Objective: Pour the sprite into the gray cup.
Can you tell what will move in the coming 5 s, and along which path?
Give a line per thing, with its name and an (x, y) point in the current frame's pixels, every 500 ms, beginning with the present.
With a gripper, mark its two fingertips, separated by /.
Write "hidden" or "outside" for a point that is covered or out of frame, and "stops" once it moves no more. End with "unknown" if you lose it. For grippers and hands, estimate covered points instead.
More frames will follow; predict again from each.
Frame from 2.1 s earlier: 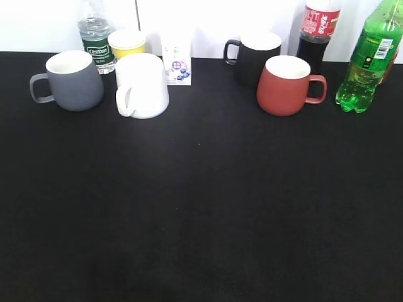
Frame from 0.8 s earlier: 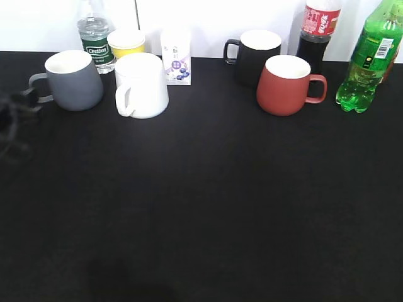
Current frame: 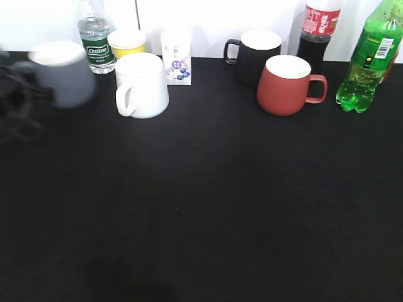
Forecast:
gray mug: (60, 74) (73, 69) (89, 69) (111, 91) (133, 114) (144, 126) (147, 131) (150, 135) (150, 133) (150, 133) (144, 114)
green Sprite bottle: (372, 53) (372, 53) (367, 50) (340, 35) (312, 20) (283, 25) (254, 42) (230, 56) (230, 51) (231, 47) (253, 17)
robot's left gripper: (31, 72)/(36, 73) (50, 49)/(55, 50) (50, 50)/(55, 51) (50, 50)/(55, 51) (76, 63)/(81, 66) (125, 96)/(129, 98) (123, 108)/(127, 110) (123, 104)/(127, 107) (123, 103)/(127, 106) (124, 103)/(128, 106) (113, 86)/(117, 88)
robot's right gripper: outside outside (372, 91)/outside (342, 73)/(372, 72) (346, 32)/(371, 26) (239, 83)/(250, 56) (252, 64)/(256, 36) (254, 45)/(257, 17) (258, 36)/(261, 8) (258, 33)/(261, 5) (243, 43)/(263, 19)

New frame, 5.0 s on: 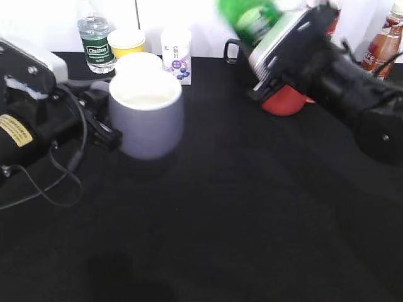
gray mug: (144, 114) (36, 49) (50, 60) (64, 71) (75, 79) stops
green Sprite bottle: (253, 17) (271, 32) (318, 36) (366, 41) (396, 45) (372, 49) (363, 52) stops
robot's left gripper: (113, 86)/(117, 88) outside (45, 72)/(49, 72) (29, 96)/(42, 97) (48, 83)/(63, 85) (51, 84)/(66, 87) (47, 85)/(64, 88) outside outside stops
robot's right gripper: (243, 43)/(263, 19) (234, 55)/(256, 45) (256, 59)/(279, 53) (274, 49)/(300, 45) (389, 35)/outside (339, 72)/(359, 69) (349, 91)/(380, 90) (365, 159)/outside outside stops

